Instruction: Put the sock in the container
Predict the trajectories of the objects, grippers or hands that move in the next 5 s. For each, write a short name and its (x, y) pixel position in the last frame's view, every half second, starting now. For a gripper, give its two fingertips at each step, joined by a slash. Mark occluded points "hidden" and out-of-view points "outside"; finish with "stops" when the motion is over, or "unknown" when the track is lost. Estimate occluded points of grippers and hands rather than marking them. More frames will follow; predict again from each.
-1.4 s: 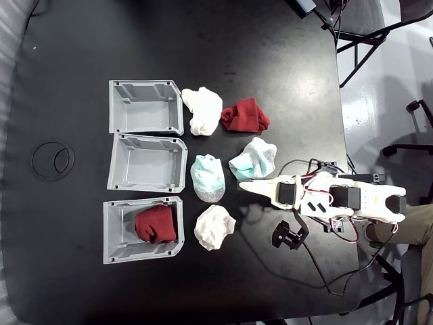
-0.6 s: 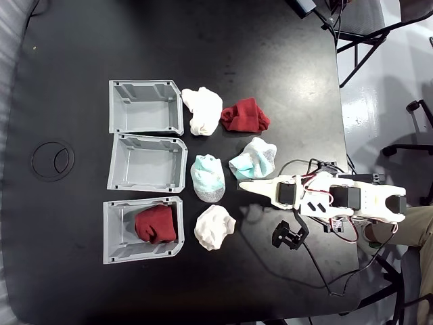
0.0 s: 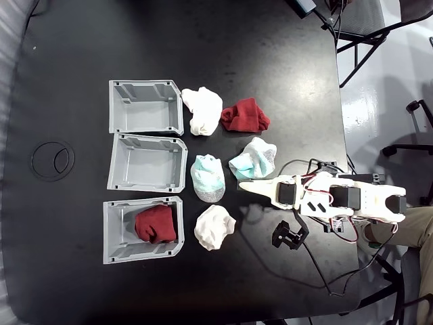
gripper: (241, 189)/(241, 188) (244, 169)/(244, 169) (254, 142)/(254, 142) (266, 141)/(266, 141) (274, 135)/(274, 135) (263, 112)/(263, 112) (244, 100)/(244, 100) (242, 92)/(242, 92) (239, 93)/(245, 79) (249, 105)/(259, 77) (245, 114)/(253, 88)

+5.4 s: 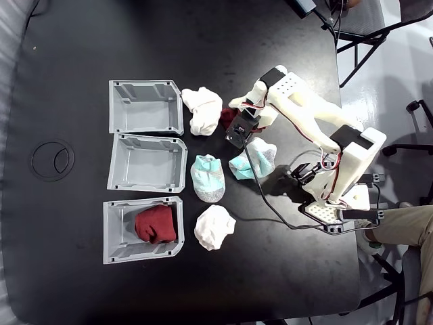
dark red sock: (244, 118) (241, 118) (237, 118) (194, 186) (158, 216) (141, 228) (138, 232) (135, 234) (129, 230) (125, 228) (124, 228)
gripper: (241, 114)/(248, 94) (241, 108)/(242, 106) (222, 110)/(223, 107) (174, 204)/(173, 201) (135, 217)/(134, 213) (126, 245)/(124, 242) (121, 239)/(120, 236) (121, 242)/(118, 236) (131, 239)/(118, 216) (137, 237)/(123, 214) (171, 233)/(171, 232)

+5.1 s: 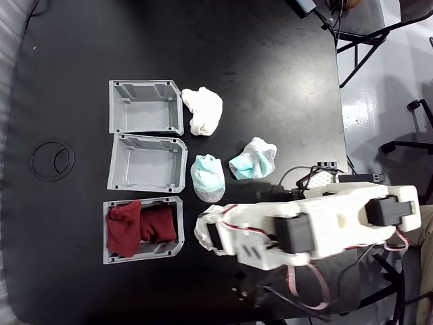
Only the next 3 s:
gripper: (181, 233)/(180, 232) (255, 233)/(255, 233) (260, 191)/(260, 191) (249, 176)/(249, 176) (248, 173)/(248, 173) (244, 174)/(244, 174) (243, 174)/(243, 174)

